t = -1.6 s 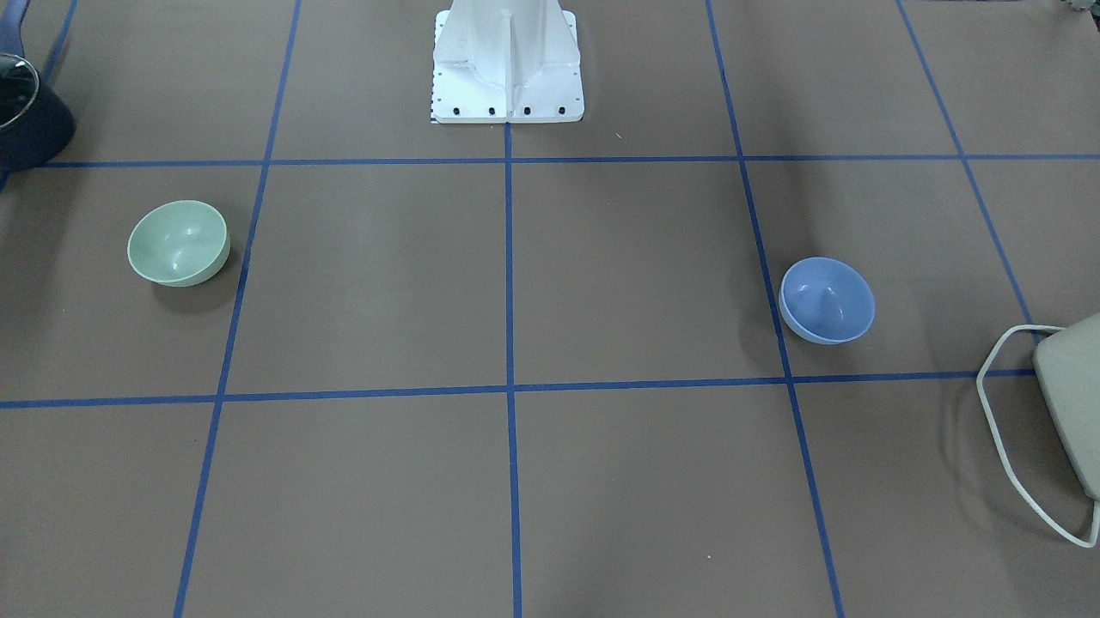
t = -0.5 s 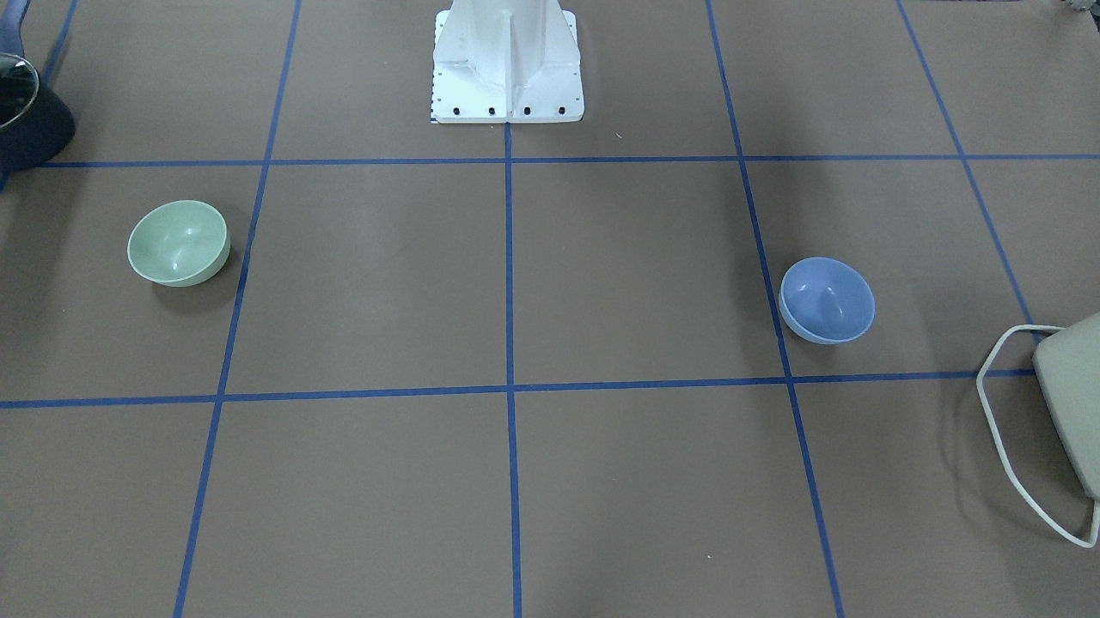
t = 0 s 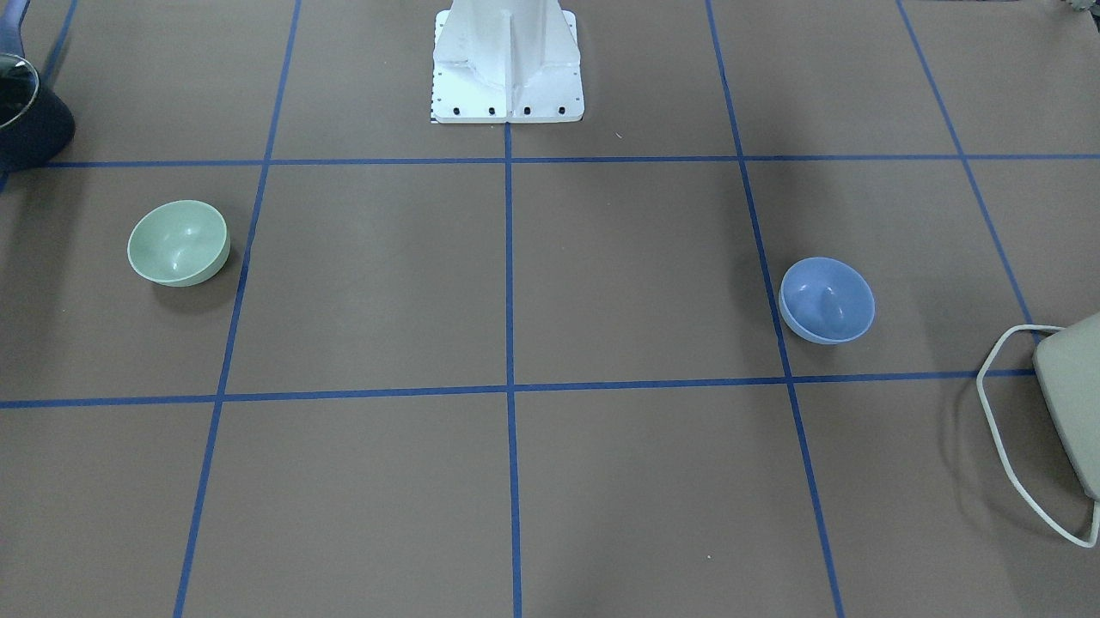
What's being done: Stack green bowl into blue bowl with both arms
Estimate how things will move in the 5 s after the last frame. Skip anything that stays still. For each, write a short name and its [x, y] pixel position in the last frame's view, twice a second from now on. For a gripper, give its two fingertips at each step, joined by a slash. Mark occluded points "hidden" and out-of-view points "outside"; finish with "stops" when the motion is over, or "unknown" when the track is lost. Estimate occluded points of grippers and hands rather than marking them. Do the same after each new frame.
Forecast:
blue bowl: [827, 300] [827, 300] [827, 300] [827, 300] [827, 300] [805, 295] [766, 288] [644, 281] [523, 275] [510, 273] [504, 272]
robot's left gripper: outside outside [1083, 290]/[1013, 260] [964, 301]/[904, 281] [905, 313]/[849, 297] [865, 319]/[860, 318] [795, 305]/[792, 304] [611, 294]/[608, 293] [563, 291]/[560, 291] [552, 288]/[549, 287] [546, 293]/[543, 291]

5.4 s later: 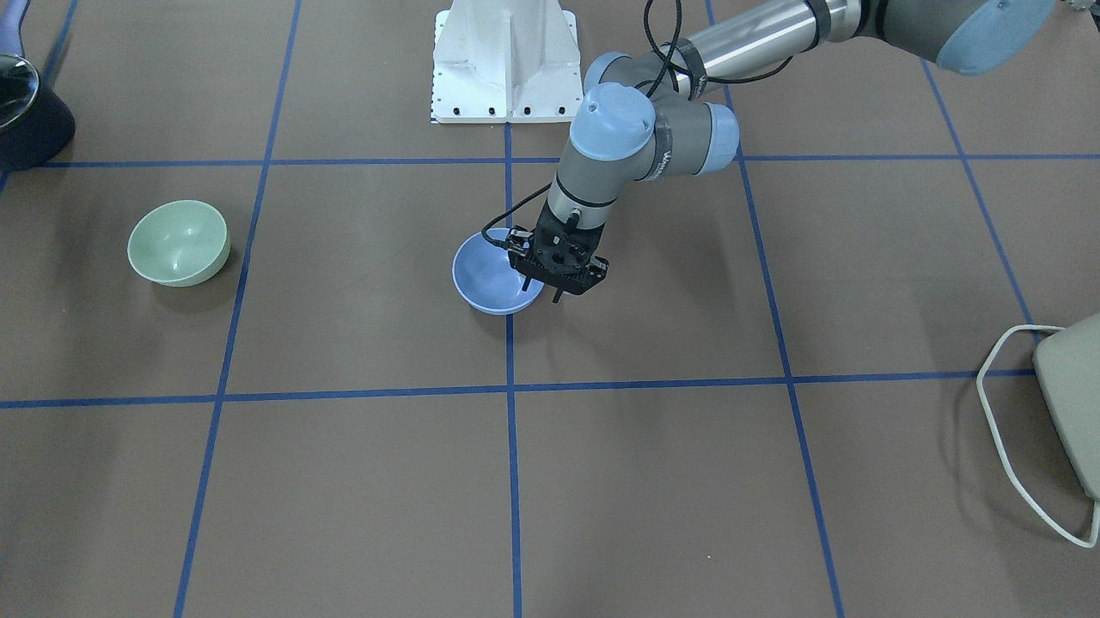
green bowl: [179, 244] [179, 244] [179, 244] [179, 244] [179, 244] [179, 244] [178, 244] [174, 243] [171, 242] [207, 252] [312, 258]
robot's left gripper: [551, 298]/[523, 287] [592, 293]/[533, 266] [764, 308]/[700, 274] [1070, 299]/[988, 265] outside outside outside outside outside outside outside
robot's right gripper: outside outside [83, 297]/[7, 307] [152, 227]/[84, 238] [180, 204]/[115, 214] [176, 224]/[111, 232] [168, 244]/[111, 254] [143, 250]/[130, 253] [133, 252]/[130, 253] [144, 263]/[141, 264] [284, 261]/[281, 261]

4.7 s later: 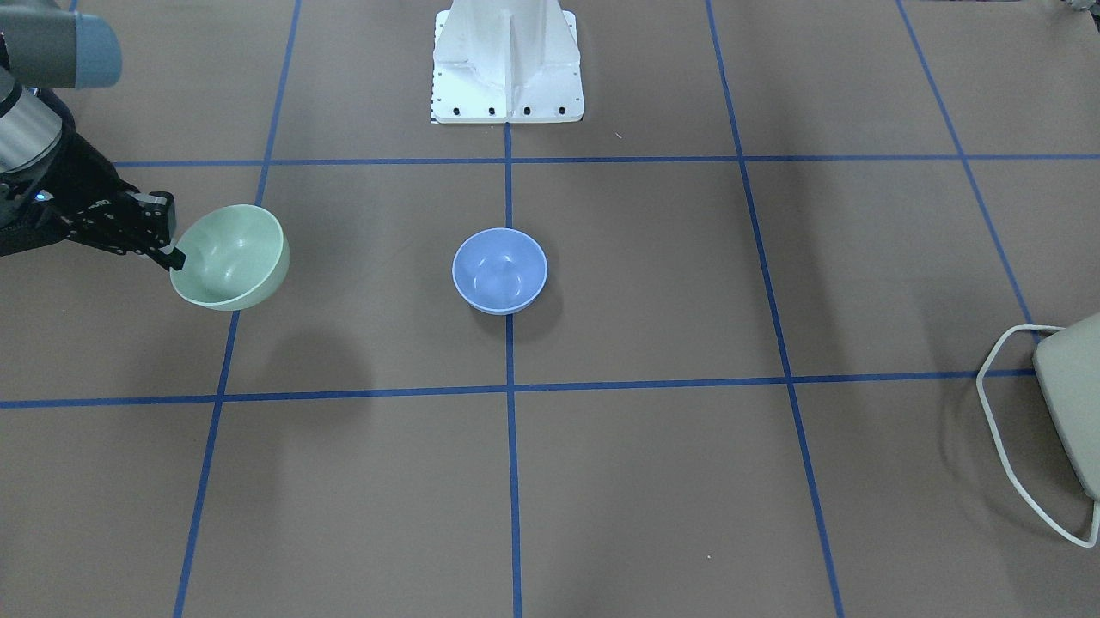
green bowl: [229, 258] [369, 258] [493, 258] [495, 261] stops
robot's right gripper: [181, 268]/[178, 269] [353, 253]/[350, 253] [452, 256]/[449, 255] [459, 260]/[456, 260] [456, 262]/[454, 262] [462, 265]/[454, 264] [436, 302]/[383, 297] [202, 351]/[117, 357] outside outside outside

